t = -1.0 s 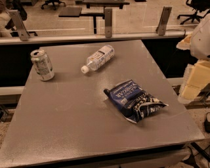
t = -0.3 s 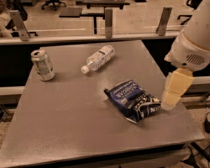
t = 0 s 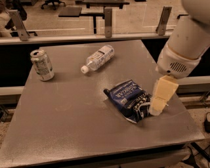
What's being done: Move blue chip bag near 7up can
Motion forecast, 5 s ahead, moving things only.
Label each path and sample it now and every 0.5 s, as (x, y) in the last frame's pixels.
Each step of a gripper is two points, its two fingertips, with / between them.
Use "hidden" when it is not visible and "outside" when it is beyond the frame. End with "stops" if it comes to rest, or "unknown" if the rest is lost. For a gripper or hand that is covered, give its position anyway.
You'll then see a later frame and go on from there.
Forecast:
blue chip bag: (134, 101) (134, 101) (134, 101) (134, 100) (133, 100) (125, 95) (107, 88) (88, 84) (75, 84) (64, 83) (59, 82)
robot gripper with yellow fingers: (154, 113)/(157, 69) (146, 120)/(152, 78) (140, 125)/(148, 84) (136, 125)/(144, 89) (135, 118)/(141, 97) (131, 105)/(135, 98) (115, 95)/(118, 90) (97, 90)/(100, 85) (84, 89)/(87, 84) (74, 88)/(77, 82) (68, 87)/(71, 82)

